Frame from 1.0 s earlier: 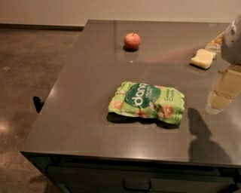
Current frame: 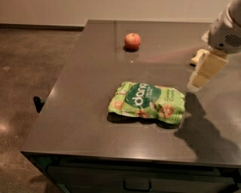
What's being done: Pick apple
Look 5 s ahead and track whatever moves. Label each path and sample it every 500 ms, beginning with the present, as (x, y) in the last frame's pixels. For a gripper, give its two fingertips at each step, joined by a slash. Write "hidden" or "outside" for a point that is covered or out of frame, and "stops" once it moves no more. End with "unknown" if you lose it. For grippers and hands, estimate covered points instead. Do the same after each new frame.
robot gripper: (192, 89)/(203, 38) (179, 71)/(195, 37) (167, 60)/(183, 35) (157, 54)/(170, 33) (146, 47)/(157, 31) (137, 48)/(147, 32) (129, 49)/(138, 34) (122, 50)/(131, 35) (120, 50)/(128, 35) (122, 48)/(128, 36) (127, 45)/(130, 38)

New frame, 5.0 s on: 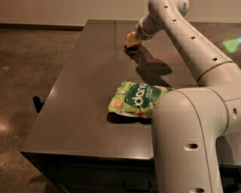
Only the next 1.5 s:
red apple: (133, 40) (133, 39) (133, 34) (134, 27)
robot gripper: (127, 45)/(130, 38) (127, 43)/(129, 36) (128, 39)/(130, 31) (129, 33)/(132, 25)

